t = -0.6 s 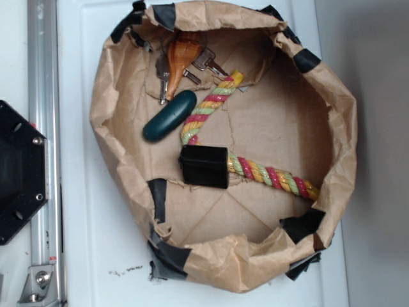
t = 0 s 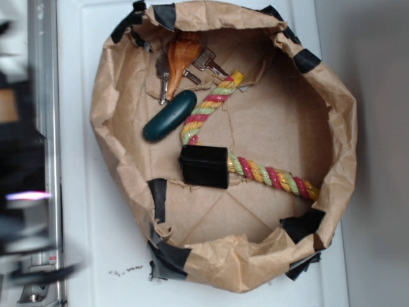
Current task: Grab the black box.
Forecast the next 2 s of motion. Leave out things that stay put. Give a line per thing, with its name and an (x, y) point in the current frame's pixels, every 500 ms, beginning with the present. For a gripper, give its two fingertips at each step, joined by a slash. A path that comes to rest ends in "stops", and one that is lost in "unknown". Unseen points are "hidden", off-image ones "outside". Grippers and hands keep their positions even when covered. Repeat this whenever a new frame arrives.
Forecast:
black robot gripper: outside (154, 104)/(224, 103) (180, 106)/(245, 115) (181, 130)/(244, 142) (182, 153)/(243, 169)

